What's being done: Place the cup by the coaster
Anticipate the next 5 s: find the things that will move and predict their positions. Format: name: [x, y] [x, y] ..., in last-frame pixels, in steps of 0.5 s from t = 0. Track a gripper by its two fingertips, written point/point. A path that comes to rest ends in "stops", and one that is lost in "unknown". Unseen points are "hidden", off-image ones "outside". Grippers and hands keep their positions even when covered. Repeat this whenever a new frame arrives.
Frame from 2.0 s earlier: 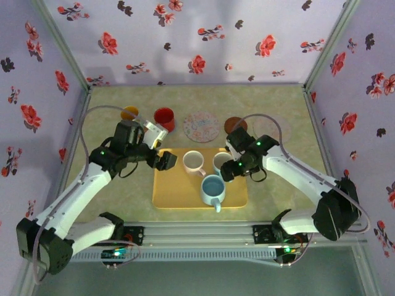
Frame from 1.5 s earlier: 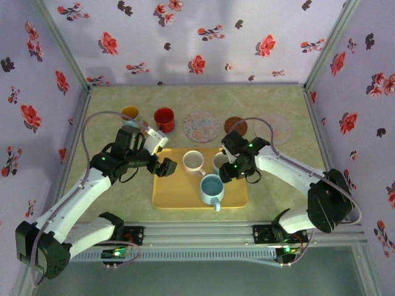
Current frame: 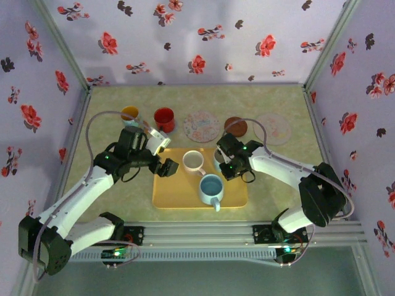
light blue mug with white interior: [223, 162] [219, 147] [215, 133] [210, 124] [206, 120] [204, 119] stops
robot's left gripper: [164, 150]/[178, 164] [165, 148]/[179, 161] [165, 139]/[181, 153] [167, 134]/[182, 147] [166, 133]/[181, 144] [166, 132]/[181, 143] [166, 132]/[181, 143] [165, 130]/[180, 142] [160, 133]/[176, 149] [162, 150]/[176, 168] [163, 157]/[176, 176]
robot's right gripper: [228, 174]/[231, 173] [230, 168]/[233, 167] [223, 146]/[226, 145] [216, 134]/[219, 133] [208, 131]/[211, 131] [207, 132]/[210, 131] [204, 130]/[210, 128] [201, 129]/[216, 124] [206, 128]/[227, 120] [218, 161]/[239, 150] [218, 182]/[238, 171]

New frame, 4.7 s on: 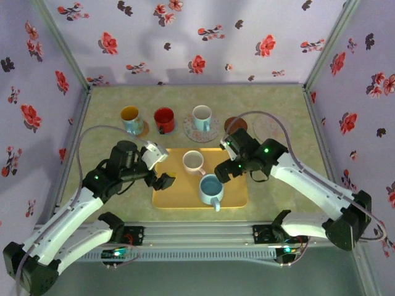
large blue mug: [211, 190] [211, 190] [211, 190] [212, 189] [213, 188] [214, 187] [216, 185] [221, 177] [228, 166] [234, 153] [237, 138]
robot's left gripper: [162, 156]/[176, 174] [163, 158]/[176, 176] [162, 159]/[175, 178] [162, 160]/[174, 179] [162, 160]/[175, 179] [162, 160]/[175, 179] [162, 160]/[175, 179] [165, 158]/[177, 177] [167, 153]/[180, 172] [170, 146]/[184, 164] [173, 144]/[187, 162]
robot's right gripper: [221, 173]/[241, 162] [216, 193]/[236, 180] [215, 206]/[234, 192] [218, 201]/[238, 189] [217, 203]/[232, 194] [220, 202]/[228, 197] [225, 197]/[228, 195] [229, 190]/[233, 189] [233, 179]/[236, 178] [239, 164]/[242, 164] [240, 149]/[244, 148]

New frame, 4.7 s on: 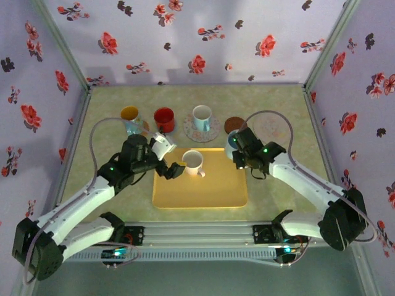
large blue mug: [236, 146] [238, 133] [239, 124] stops
robot's left gripper: [172, 145]/[185, 163] [174, 143]/[188, 160] [176, 138]/[190, 155] [176, 137]/[191, 153] [176, 137]/[190, 153] [175, 137]/[190, 153] [173, 134]/[189, 151] [164, 135]/[180, 153] [154, 146]/[170, 164] [148, 159]/[164, 176] [146, 165]/[162, 181]
robot's right gripper: [240, 158]/[244, 157] [241, 144]/[244, 143] [241, 133]/[244, 132] [239, 130]/[242, 130] [238, 129]/[242, 129] [237, 129]/[244, 128] [234, 121]/[253, 121] [234, 122]/[258, 119] [222, 138]/[243, 131] [201, 161]/[220, 149] [193, 171]/[208, 158]

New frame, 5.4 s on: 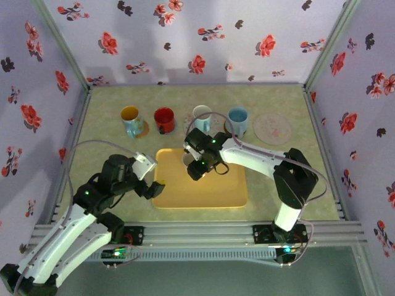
pale pink mug: [193, 163] [193, 163] [193, 162] [192, 161] [192, 157] [203, 148] [227, 135] [252, 123] [272, 121] [278, 122] [277, 120]
robot's left gripper: [147, 165]/[163, 181] [148, 164]/[164, 180] [149, 163]/[165, 179] [149, 163]/[165, 179] [149, 157]/[166, 173] [158, 141]/[175, 156] [173, 132]/[189, 148] [185, 127]/[201, 143] [194, 127]/[209, 143] [200, 128]/[214, 144] [205, 128]/[219, 144]
robot's right gripper: [195, 175]/[207, 165] [197, 175]/[205, 168] [199, 177]/[205, 171] [200, 174]/[202, 172] [200, 172]/[202, 170] [204, 160]/[207, 158] [228, 144]/[231, 143] [252, 137]/[255, 137] [272, 136]/[275, 137] [274, 139]/[277, 139] [272, 133]/[275, 133]

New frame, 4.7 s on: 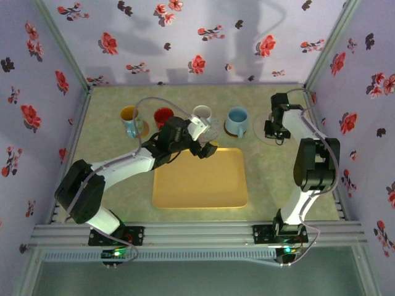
robot's left gripper: [203, 127]/[217, 143] [205, 129]/[219, 145] [206, 128]/[220, 144] [206, 128]/[220, 145] [201, 113]/[218, 130] [172, 96]/[195, 110] [125, 116]/[151, 121] [103, 143]/[128, 140] [100, 148]/[123, 143] [103, 142]/[125, 138] [102, 139]/[124, 135]
robot's right gripper: [272, 137]/[275, 137] [271, 133]/[275, 133] [270, 133]/[274, 134] [268, 131]/[278, 133] [271, 116]/[294, 122] [275, 122]/[300, 128] [278, 135]/[302, 141] [280, 145]/[302, 154] [281, 146]/[302, 154] [273, 136]/[294, 141] [269, 137]/[289, 142]

